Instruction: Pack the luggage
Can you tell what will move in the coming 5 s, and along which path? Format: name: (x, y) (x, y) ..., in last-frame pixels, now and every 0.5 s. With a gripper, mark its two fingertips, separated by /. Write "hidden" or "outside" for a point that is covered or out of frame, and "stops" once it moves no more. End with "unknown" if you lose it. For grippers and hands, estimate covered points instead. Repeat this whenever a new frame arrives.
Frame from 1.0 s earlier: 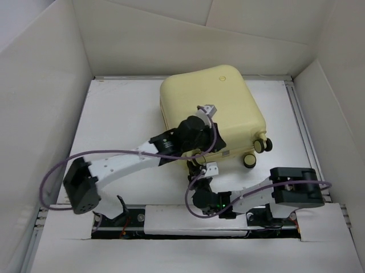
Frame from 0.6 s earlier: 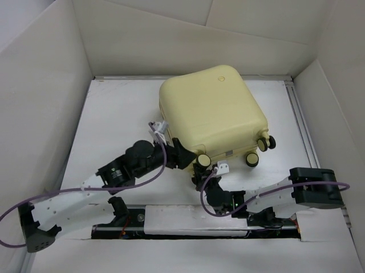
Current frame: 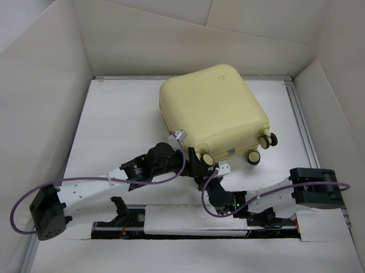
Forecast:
robot's left gripper: (194, 165)/(206, 168) (201, 167)/(205, 167) (211, 170)/(215, 171) (211, 167)/(215, 166) (219, 163)/(227, 164) (190, 132)/(205, 135) (189, 173)/(199, 175) (201, 165)/(213, 168) (201, 159)/(211, 160) (205, 159)/(207, 159) (202, 158)/(204, 158)
robot's right gripper: (196, 169)/(196, 169) (194, 169)/(194, 169) (195, 170)/(195, 170) (189, 164)/(189, 164) (177, 172)/(190, 171) (186, 186)/(203, 179) (201, 153)/(214, 152) (216, 157)/(237, 156) (214, 152)/(230, 148) (212, 154)/(225, 149) (211, 151)/(220, 148)

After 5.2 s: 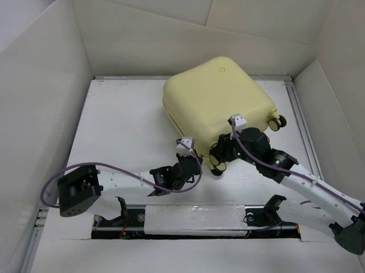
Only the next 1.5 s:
robot's left gripper: (199, 156)/(201, 157) (188, 148)/(190, 148) (153, 142)/(172, 136) (140, 151)/(155, 148)
robot's right gripper: (212, 150)/(221, 147) (211, 151)/(220, 147) (202, 150)/(211, 146) (192, 142)/(209, 130)

